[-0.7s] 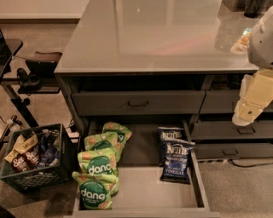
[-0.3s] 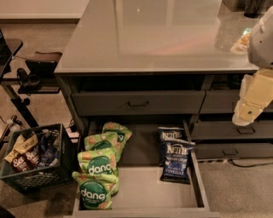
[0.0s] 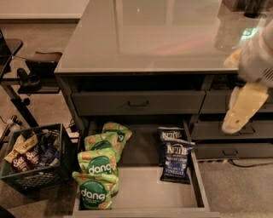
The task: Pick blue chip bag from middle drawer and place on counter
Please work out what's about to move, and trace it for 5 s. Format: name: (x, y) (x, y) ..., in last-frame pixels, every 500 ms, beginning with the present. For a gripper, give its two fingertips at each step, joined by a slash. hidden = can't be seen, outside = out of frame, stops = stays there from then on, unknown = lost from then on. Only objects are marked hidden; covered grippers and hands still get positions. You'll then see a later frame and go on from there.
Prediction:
robot gripper: (227, 130)/(225, 64) (215, 137)/(215, 81) (209, 141)/(210, 90) (205, 145)/(207, 95) (200, 144)/(203, 96) (196, 142)/(201, 95) (194, 141)/(199, 97) (191, 139)/(196, 101) (190, 141)/(195, 105) (190, 144)/(194, 110) (188, 149)/(191, 117)

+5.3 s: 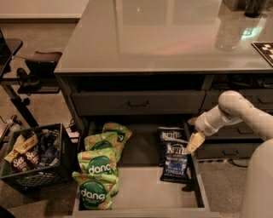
blue Kettle chip bag: (177, 161) (177, 161) (177, 161) (177, 161) (177, 161) (177, 161) (176, 160) (176, 159) (176, 156) (174, 155) (173, 151)
blue Kettle chip bag: (171, 147) (171, 147) (171, 147) (171, 147) (171, 147) (171, 147) (171, 146) (171, 143) (171, 141) stops
robot gripper: (187, 152)/(189, 122) (183, 155)/(183, 125) (180, 158)/(179, 127) (181, 160)/(180, 130) (181, 161)/(182, 131) (182, 161)/(182, 132) (181, 156)/(183, 136) (181, 152)/(183, 141) (181, 149)/(183, 143) (180, 148)/(182, 142) (180, 146)/(182, 138)

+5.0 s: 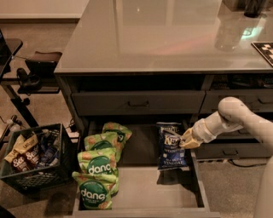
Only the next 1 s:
blue Kettle chip bag: (173, 151) (173, 144) (174, 139)
robot gripper: (180, 146)/(182, 138) (183, 141)/(184, 134) (186, 136)/(187, 129)

